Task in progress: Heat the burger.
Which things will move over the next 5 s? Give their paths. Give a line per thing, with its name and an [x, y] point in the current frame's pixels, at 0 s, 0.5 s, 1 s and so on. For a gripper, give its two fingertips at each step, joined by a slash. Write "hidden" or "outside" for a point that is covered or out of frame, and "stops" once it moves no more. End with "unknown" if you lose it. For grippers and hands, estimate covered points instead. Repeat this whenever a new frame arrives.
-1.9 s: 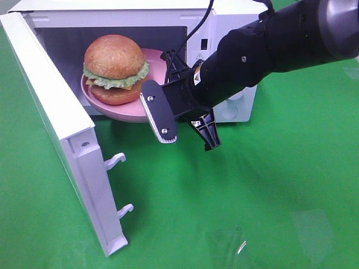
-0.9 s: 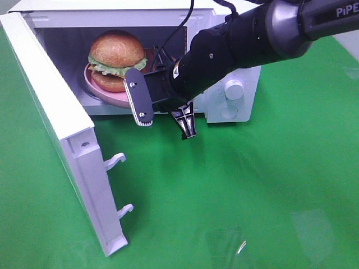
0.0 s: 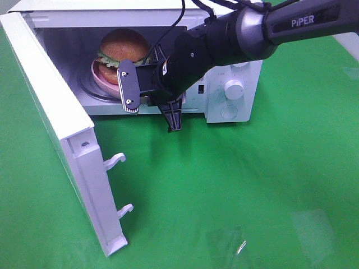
burger with lettuce: [124, 57] [126, 51] stops
right gripper: [151, 78]/[153, 88] [146, 75]/[148, 83] [145, 73]/[146, 82] [144, 73]/[145, 83] [139, 71]/[140, 87] [134, 68]/[135, 90] [139, 70]/[141, 96] [150, 70]/[152, 103] [168, 70]/[170, 107] [197, 67]/[195, 102] [244, 71]/[244, 96]

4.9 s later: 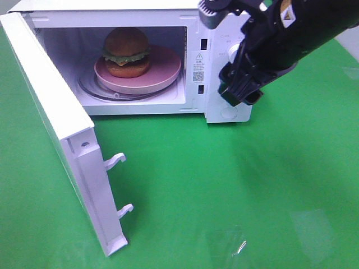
right gripper: [227, 73]/[225, 96] [313, 64]/[319, 94] outside outside outside outside outside outside outside outside outside

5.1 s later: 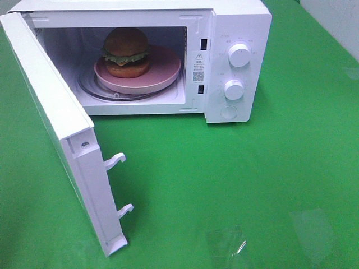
white microwave door: [65, 129] [65, 129] [65, 129] [65, 129] [65, 129] [65, 129] [84, 113] [106, 92] [114, 75] [115, 73] [115, 72]
left gripper: outside outside outside outside outside [17, 85]/[21, 112] [31, 81]/[36, 107] [51, 77]/[58, 100] [77, 74]/[87, 96] [106, 68]/[118, 86] [131, 73]/[143, 91]

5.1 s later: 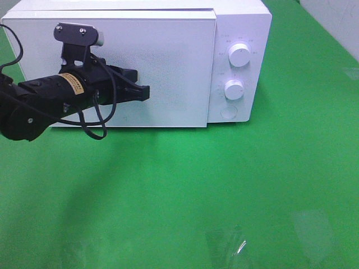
left gripper: [136, 75]/[148, 92] [160, 75]/[172, 92] [159, 88]/[166, 110] [158, 101]/[160, 128] [156, 114]/[154, 145] [102, 100]/[102, 138] [38, 74]/[43, 116] outside outside outside outside

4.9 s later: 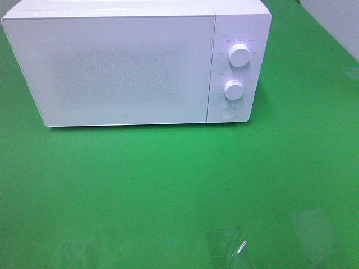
right gripper: outside outside outside outside outside outside outside [346, 42]/[352, 61] [320, 57]/[334, 80] [280, 75]/[311, 86] [248, 86]/[291, 89]

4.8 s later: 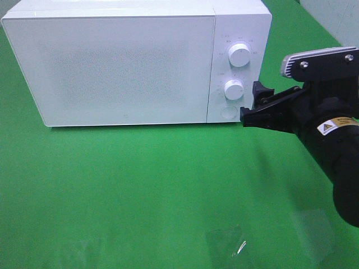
right gripper: [256, 86]/[297, 90] [235, 87]/[282, 88] [218, 88]/[266, 87] [210, 89]/[258, 88] [209, 89]/[256, 89] [210, 89]/[256, 89] [215, 89]/[252, 89] [222, 89]/[245, 89] [226, 85]/[242, 93] [231, 81]/[237, 98] [234, 80]/[234, 100]

